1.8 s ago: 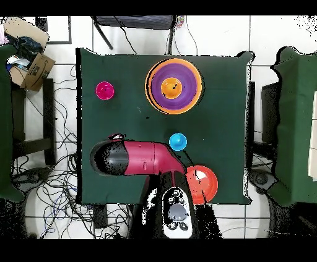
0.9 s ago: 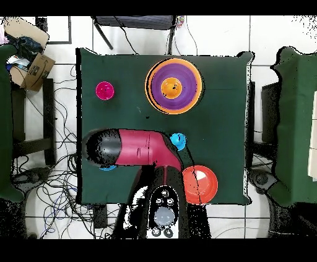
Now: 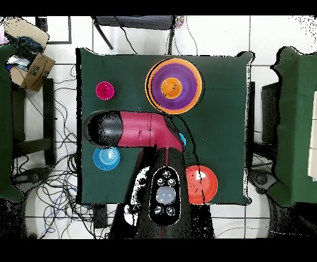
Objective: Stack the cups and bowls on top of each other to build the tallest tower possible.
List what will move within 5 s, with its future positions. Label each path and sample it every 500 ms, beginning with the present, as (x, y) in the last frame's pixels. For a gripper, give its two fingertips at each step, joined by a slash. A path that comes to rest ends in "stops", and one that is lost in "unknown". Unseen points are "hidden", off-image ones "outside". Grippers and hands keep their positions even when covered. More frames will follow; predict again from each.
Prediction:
gripper: (127, 126)/(134, 134) (126, 125)/(133, 132) (117, 140)/(124, 146) (114, 142)/(120, 149) (113, 140)/(119, 148) (114, 140)/(120, 148) (125, 143)/(130, 151) (133, 147)/(138, 154) (127, 145)/(133, 151) (119, 135)/(127, 142) (117, 135)/(125, 141)

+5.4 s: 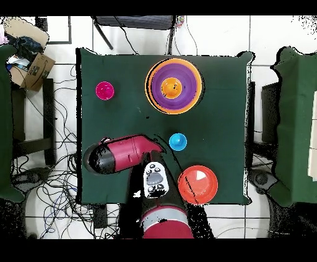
translucent blue bowl: hidden (106, 157) (107, 158) (111, 162) (114, 165) (112, 162) (112, 151) (113, 141) (108, 135) (101, 133) (105, 123)
gripper: (115, 143)/(124, 148) (111, 150)/(119, 154) (114, 159)/(122, 162) (121, 163)/(128, 166) (123, 163)/(127, 165) (123, 162)/(126, 163) (124, 154)/(124, 154) (125, 147)/(125, 147) (121, 142)/(121, 142) (113, 141)/(113, 141) (117, 133)/(117, 133)

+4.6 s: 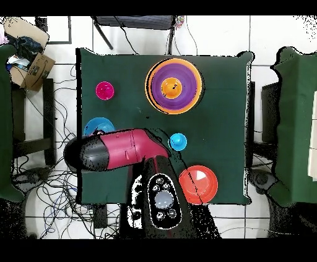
translucent blue bowl: (100, 132) (106, 121) (120, 109) (113, 110) (110, 104) (112, 90) (117, 79) (128, 74) (139, 73) (144, 71) (147, 71)
gripper: (112, 141)/(112, 141) (121, 130)/(121, 130) (133, 119)/(133, 119) (126, 121)/(126, 121) (124, 114)/(124, 114) (127, 99)/(127, 99) (134, 88)/(134, 88) (143, 85)/(143, 85) (153, 85)/(153, 85) (159, 83)/(159, 83) (160, 83)/(160, 83)

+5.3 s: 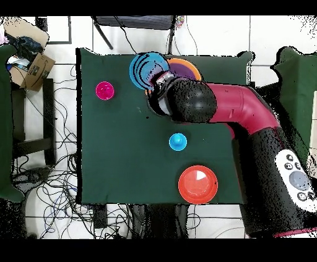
translucent blue bowl: (149, 71) (156, 71) (161, 75) (162, 77) (163, 75) (166, 75) (166, 75) (166, 78) (167, 84) (169, 85) (171, 85)
gripper: (164, 83)/(164, 83) (171, 82)/(171, 82) (174, 86)/(174, 86) (174, 88)/(174, 88) (176, 86)/(176, 86) (179, 86)/(179, 86) (179, 86)/(179, 86) (179, 88)/(179, 88) (180, 96)/(180, 96) (182, 96)/(182, 96) (183, 95)/(183, 95)

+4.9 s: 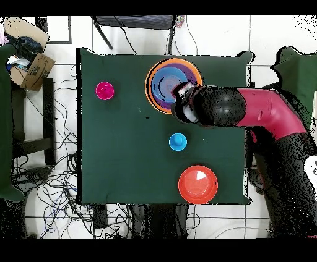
translucent blue bowl: (170, 85) (171, 86) (171, 86) (171, 86) (172, 86) (174, 85) (174, 85) (171, 85) (164, 81) (161, 79) (162, 76)
gripper: (183, 95)/(183, 95) (184, 96)/(184, 96) (185, 96)/(185, 96) (185, 96)/(185, 96) (186, 96)/(186, 96) (187, 95)/(187, 95) (187, 95)/(187, 95) (185, 95)/(185, 95) (178, 91)/(178, 91) (176, 89)/(176, 89) (178, 86)/(178, 86)

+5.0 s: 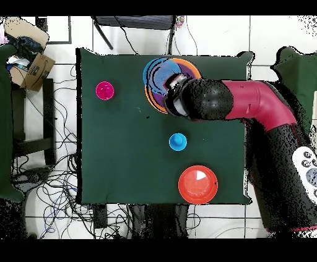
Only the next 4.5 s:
translucent blue bowl: (162, 76) (166, 70) (168, 68) (169, 68) stops
gripper: (177, 86)/(177, 86) (181, 82)/(181, 82) (183, 79)/(183, 79) (184, 79)/(184, 79) stops

